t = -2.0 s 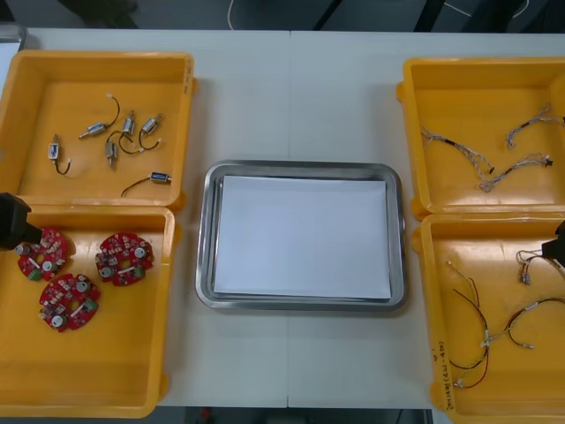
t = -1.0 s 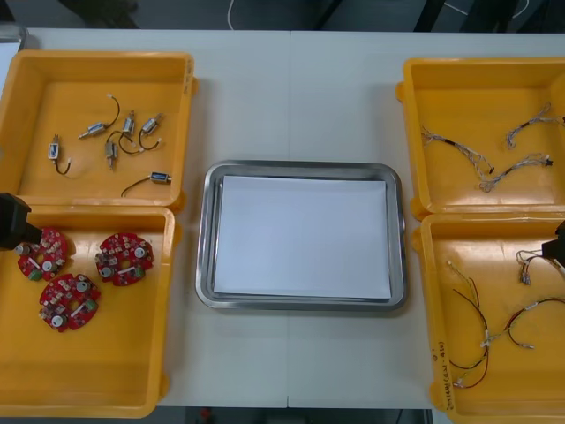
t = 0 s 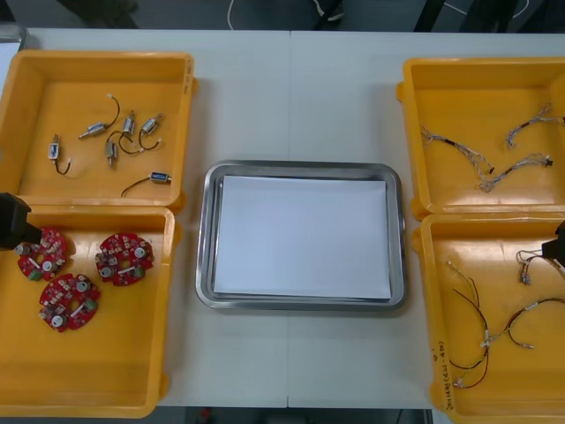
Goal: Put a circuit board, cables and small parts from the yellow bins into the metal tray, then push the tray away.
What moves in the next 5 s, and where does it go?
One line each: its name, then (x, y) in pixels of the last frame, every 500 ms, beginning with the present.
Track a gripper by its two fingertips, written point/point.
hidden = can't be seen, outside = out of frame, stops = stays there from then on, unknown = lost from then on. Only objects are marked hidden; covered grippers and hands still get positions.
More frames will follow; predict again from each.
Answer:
left gripper: (41, 231)/(39, 242) (41, 231)/(39, 242) (41, 231)/(39, 242) (41, 231)/(39, 242) (41, 232)/(39, 243) (41, 237)/(38, 248) (47, 237)/(43, 248) (45, 241)/(42, 251) (55, 250)/(51, 261) (61, 257)/(56, 267) (64, 261)/(56, 273)

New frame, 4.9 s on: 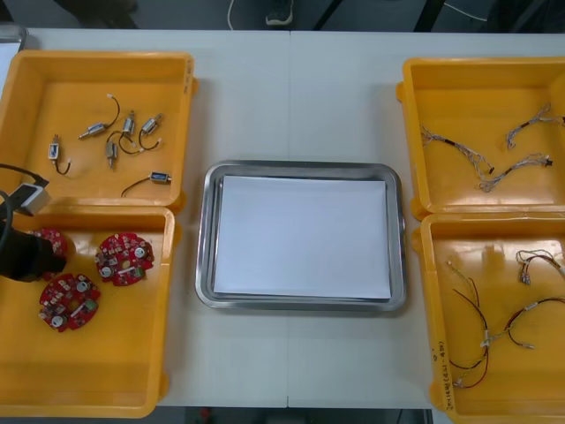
round red circuit board: (42, 254) (42, 254) (41, 254) (39, 252) (30, 243) (28, 236) (46, 233) (106, 226) (174, 232) (225, 239) (242, 245)
red, black and yellow cable: (545, 266) (545, 266) (546, 266) (546, 266) (546, 266) (546, 264) (546, 257) (546, 251) (554, 232) (555, 212) (549, 200)
left gripper: (64, 261)/(58, 271) (61, 263)/(50, 277) (55, 264)/(46, 276) (49, 263)/(41, 274) (41, 256)/(34, 268) (40, 250)/(33, 263) (58, 249)/(51, 262) (117, 243)/(110, 256) (189, 245)/(183, 257) (242, 250)/(237, 261) (260, 260)/(254, 270)
right gripper: outside outside outside (549, 279)/(550, 289) (551, 277)/(553, 287) (557, 274)/(558, 285) (561, 269)/(562, 282) outside outside outside outside

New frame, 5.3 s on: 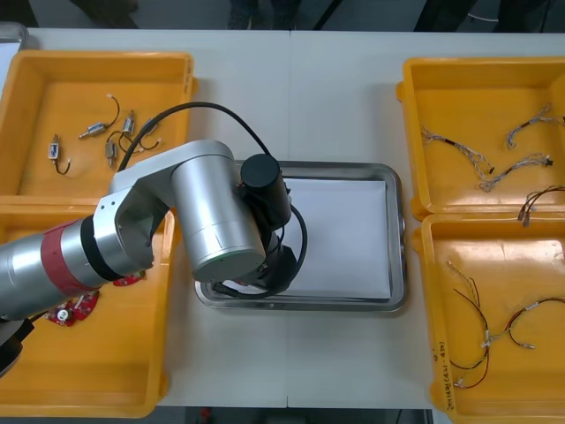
red, black and yellow cable: (547, 200) (539, 205) (538, 206) (534, 207) (530, 207) (486, 208) (428, 203) (368, 208) (352, 228) (350, 241) (348, 246)
left gripper: (263, 267)/(257, 276) (264, 269)/(258, 280) (268, 267)/(254, 283) (261, 246)/(242, 261) (248, 212)/(224, 224) (192, 176)/(163, 183) (122, 155)/(87, 155) (90, 163)/(53, 166) (73, 150)/(38, 149) (70, 140)/(36, 141) (72, 145)/(42, 147)
right gripper: outside outside outside outside (561, 208)/(556, 216) (503, 197)/(500, 205) (441, 185)/(438, 196) (375, 192)/(373, 201) (356, 211)/(354, 221) (352, 225)/(350, 235) (349, 231)/(348, 241)

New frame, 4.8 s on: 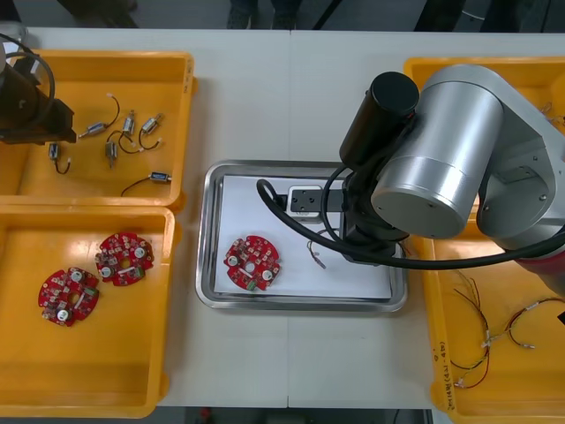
red, black and yellow cable: (350, 244) (345, 248) (340, 257) (338, 267) (338, 269) (340, 266) stops
small silver solenoid with wire: (56, 154) (56, 154) (56, 154) (59, 154) (61, 148) (58, 137) (69, 141) (126, 159) (185, 191) (208, 198) (232, 205)
left gripper: (73, 140)/(41, 143) (70, 152)/(44, 153) (67, 153)/(50, 154) (67, 154)/(53, 154) (69, 147)/(53, 148) (67, 137)/(52, 135) (79, 141)/(64, 137) (135, 156)/(119, 153) (193, 186)/(178, 184) (216, 194)/(201, 192) (239, 202)/(225, 200)
right gripper: (352, 229)/(350, 238) (345, 235)/(343, 244) (339, 244)/(337, 252) (336, 254)/(334, 263) (336, 252)/(334, 269) (345, 248)/(341, 269) (363, 223)/(358, 246) (399, 180)/(402, 203) (441, 149)/(467, 170) (476, 143)/(500, 159) (512, 137)/(533, 148)

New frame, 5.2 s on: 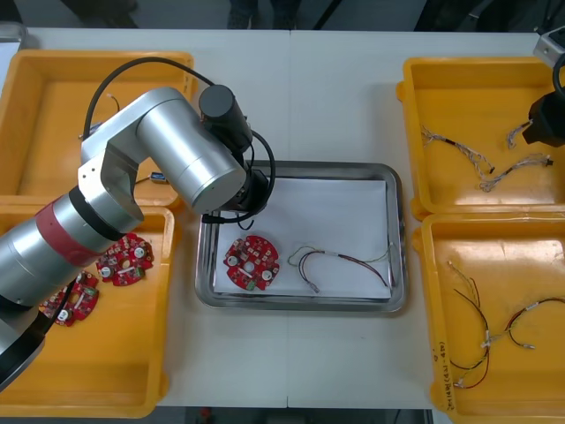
left gripper: (248, 205)/(234, 203) (251, 206)/(232, 204) (240, 194)/(217, 192) (226, 179)/(198, 178) (206, 165)/(175, 164) (162, 158)/(134, 152) (137, 148)/(113, 140) (117, 136)/(97, 128) (101, 127)/(85, 118) (100, 131)/(86, 121) (100, 135)/(87, 124)
right gripper: (526, 134)/(546, 143) (537, 130)/(557, 129) (533, 120)/(558, 122) (526, 109)/(555, 117) (520, 101)/(553, 114) (518, 104)/(550, 118) (515, 111)/(545, 126) (511, 117)/(540, 135) (508, 123)/(534, 141) (508, 125)/(529, 142) (507, 126)/(524, 143)

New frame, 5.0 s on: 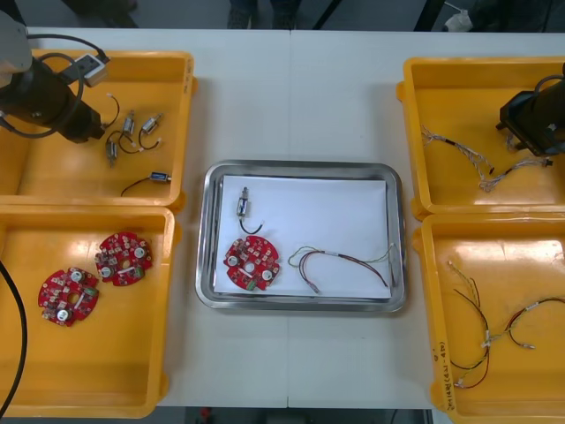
small silver solenoid with wire: (99, 125) (97, 125) (94, 125) (91, 127) (88, 120) (87, 118) (88, 124) (93, 123) (105, 126) (110, 128) (110, 128)
short white wire harness: (532, 131) (536, 122) (540, 114) (537, 107) (546, 90) (542, 70) (515, 57) (449, 74) (389, 129) (359, 171) (348, 206)
left gripper: (100, 135)/(87, 124) (98, 135)/(87, 124) (96, 134)/(87, 125) (93, 136)/(84, 128) (88, 130)/(79, 122) (88, 129)/(78, 121) (90, 134)/(80, 126) (96, 135)/(85, 128) (108, 137)/(97, 131) (113, 138)/(102, 132) (114, 139)/(102, 132)
right gripper: (507, 126)/(524, 143) (514, 119)/(527, 131) (521, 112)/(531, 119) (531, 103)/(539, 109) (547, 86)/(555, 92) (545, 66)/(553, 74) (522, 54)/(530, 64) (467, 74)/(473, 85) (405, 125)/(408, 137) (372, 166)/(373, 177) (357, 199)/(358, 209)

